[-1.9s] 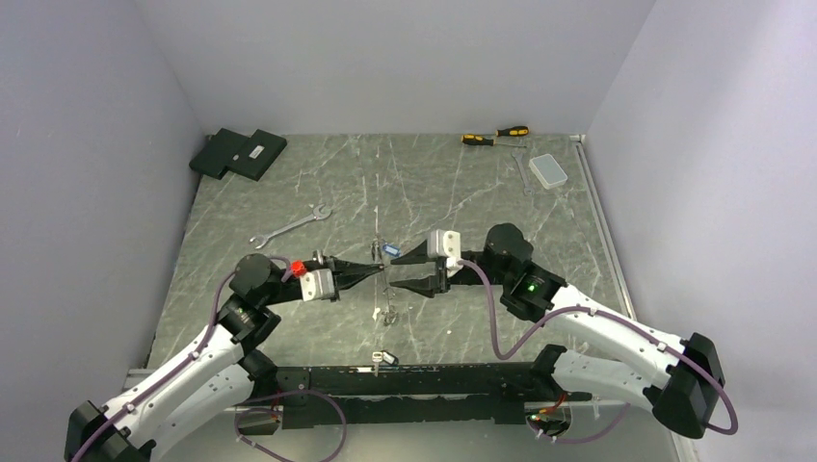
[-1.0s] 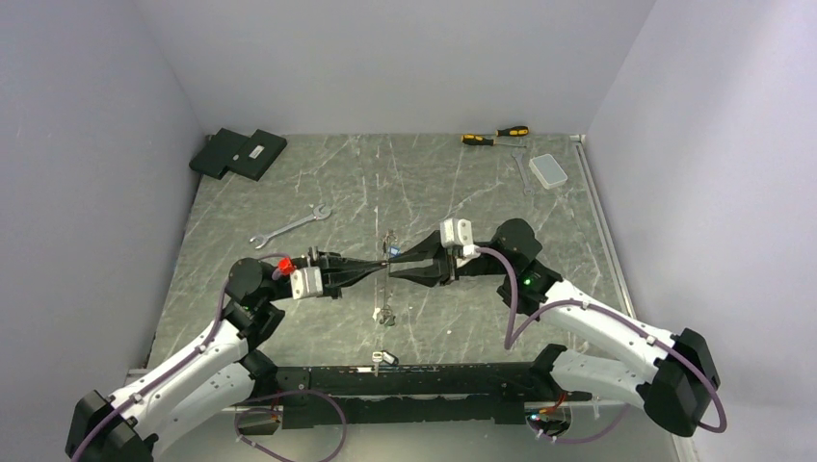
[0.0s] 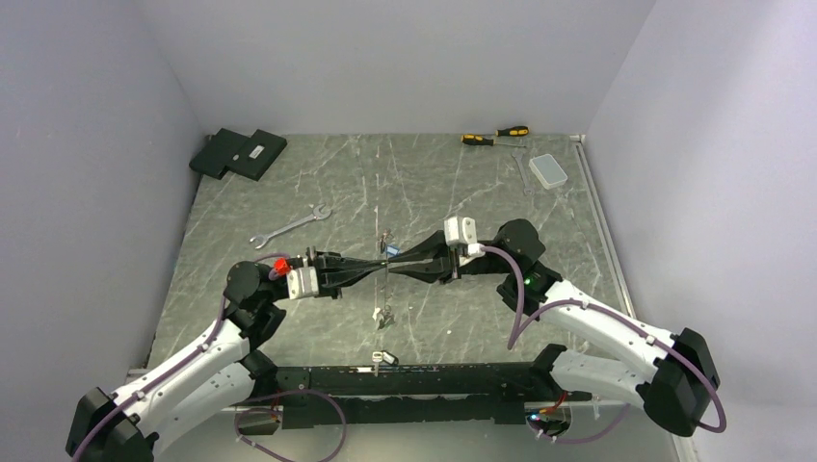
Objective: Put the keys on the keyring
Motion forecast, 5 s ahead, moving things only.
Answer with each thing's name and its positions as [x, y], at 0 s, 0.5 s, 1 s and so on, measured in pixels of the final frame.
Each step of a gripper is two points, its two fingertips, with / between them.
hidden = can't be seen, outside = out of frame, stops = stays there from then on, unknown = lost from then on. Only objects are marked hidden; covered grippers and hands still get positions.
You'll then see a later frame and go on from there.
large metal keyring with hanging keys: [386, 276] [388, 274] [387, 273] [386, 275] [378, 288] [401, 273] [427, 256] [447, 255] [464, 252] [461, 254] [458, 258]
robot's left gripper: [386, 263]/[386, 263] [386, 262]/[386, 262] [387, 260]/[387, 260] [385, 258]/[386, 262] [359, 250]/[368, 287] [352, 252]/[363, 279] [362, 243]/[375, 255] [394, 252]/[402, 267] [389, 248]/[387, 263] [401, 249]/[398, 259] [405, 253]/[403, 264]
robot's right gripper: [388, 268]/[388, 260] [388, 264]/[388, 261] [388, 267]/[387, 258] [387, 262]/[387, 261] [384, 276]/[384, 276] [394, 265]/[394, 264] [429, 245]/[429, 245] [454, 237]/[454, 237] [467, 242]/[468, 242] stops

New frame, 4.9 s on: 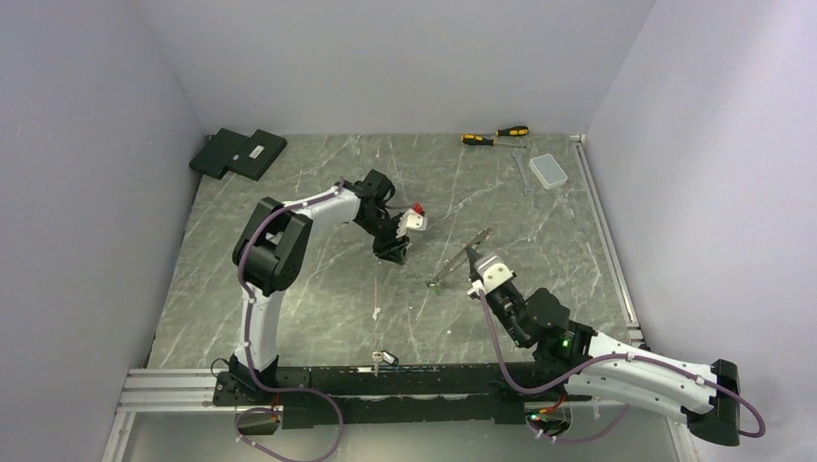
key with blue tag: hidden hidden hidden hidden [390, 252] [389, 254] [389, 254] [389, 253] [389, 253] hidden [403, 236]
robot's left gripper: [405, 254]/[403, 264] [404, 250]/[402, 260] [404, 244]/[403, 255] [406, 250]/[405, 252] [406, 252]/[406, 252] [407, 238]/[407, 238] [404, 246]/[402, 260] [405, 251]/[403, 259] [406, 254]/[406, 254] [406, 245]/[406, 245] [404, 236]/[404, 236]

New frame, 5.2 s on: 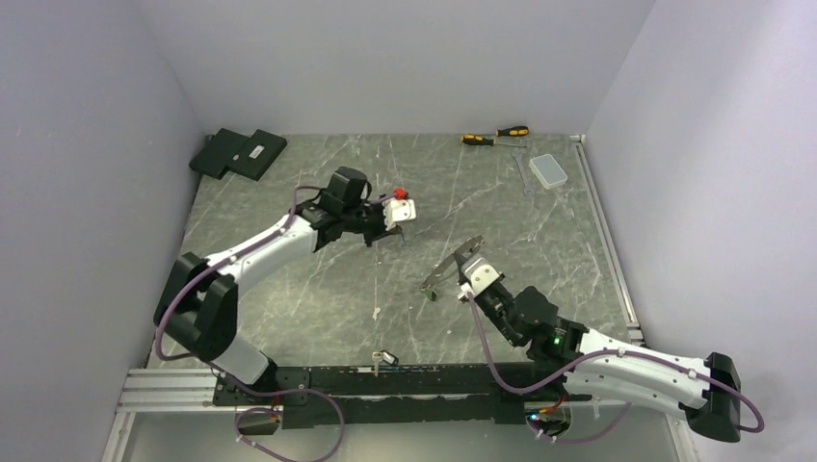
large metal keyring with hanging keys: [451, 264] [428, 276] [414, 277] [404, 279] [403, 280] [399, 280] stops
key with blue tag: [401, 235] [391, 241] [387, 249] [384, 256] [385, 261] [387, 266] stops
robot's left gripper: [401, 231]/[401, 231] [389, 233]/[389, 233] [380, 251]/[380, 251] [382, 250]/[382, 250] [385, 255]/[385, 255] [388, 262]/[388, 262] [389, 264]/[389, 264] [389, 266]/[389, 266] [390, 269]/[390, 269] stops
robot's right gripper: [455, 252]/[455, 252] [432, 262]/[432, 262] [412, 266]/[412, 265] [406, 269]/[406, 268] [403, 268]/[403, 267] [400, 268]/[400, 267] [399, 269]/[399, 269] stops

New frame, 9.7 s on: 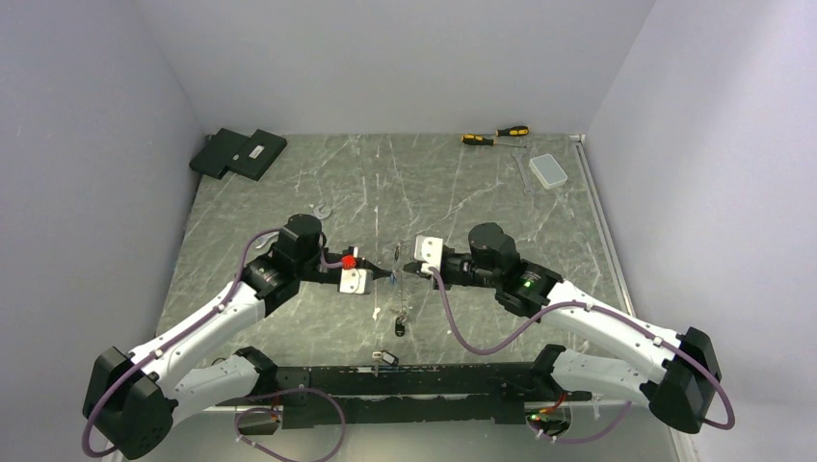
robot's left gripper: [390, 274]/[390, 274] [389, 273]/[389, 277] [389, 258]/[389, 273] [387, 238]/[393, 267] [382, 222]/[395, 263] [384, 228]/[394, 261] [391, 239]/[396, 267] [382, 235]/[388, 262] [393, 252]/[394, 271] stops

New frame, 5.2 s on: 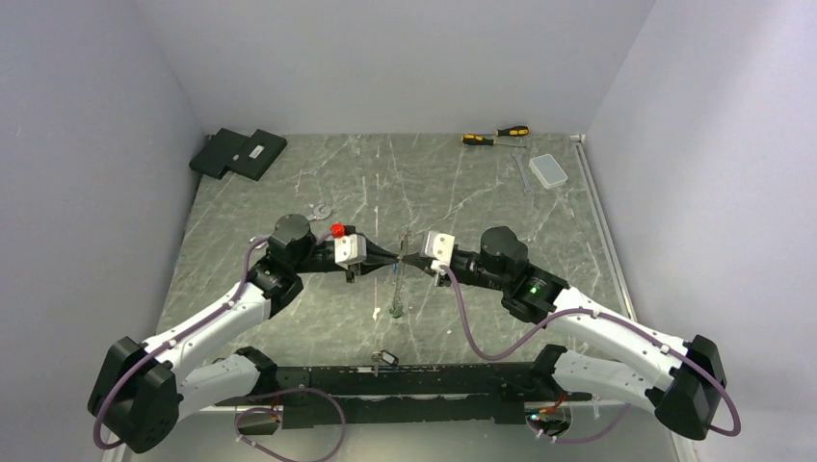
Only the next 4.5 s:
robot's right gripper: [403, 259]/[403, 258] [402, 261]/[403, 259] [399, 270]/[401, 261] [392, 269]/[393, 259] [388, 264]/[389, 258] stops

